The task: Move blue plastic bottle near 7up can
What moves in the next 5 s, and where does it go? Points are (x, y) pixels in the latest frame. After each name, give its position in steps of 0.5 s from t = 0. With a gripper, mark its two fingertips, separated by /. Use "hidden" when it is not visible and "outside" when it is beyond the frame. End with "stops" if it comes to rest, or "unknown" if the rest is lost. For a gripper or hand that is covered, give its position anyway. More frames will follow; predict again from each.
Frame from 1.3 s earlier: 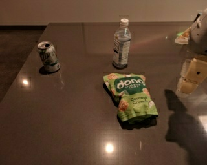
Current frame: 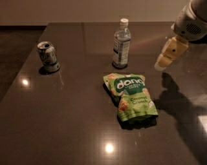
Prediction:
clear plastic bottle with blue label: (122, 45) (122, 45) (122, 45) (122, 45) (122, 45) (118, 44) (115, 42) (107, 38) (93, 38) (81, 42) (74, 47)
robot gripper with yellow fingers: (158, 69)/(158, 60) (146, 61)/(146, 54) (134, 53)/(135, 47) (122, 53)/(125, 45) (116, 52)/(119, 44) (114, 48)/(117, 42) (111, 45)/(114, 39) (104, 40)/(107, 35) (90, 41)/(93, 36) (79, 45)/(82, 39) (71, 50)/(74, 44)

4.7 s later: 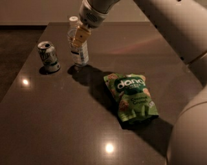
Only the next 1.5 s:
clear plastic bottle with blue label: (78, 43) (73, 47) (69, 49) (69, 49)
robot gripper with yellow fingers: (75, 46)/(78, 41) (70, 50)/(73, 44) (67, 53)/(70, 46) (66, 58)/(69, 45)

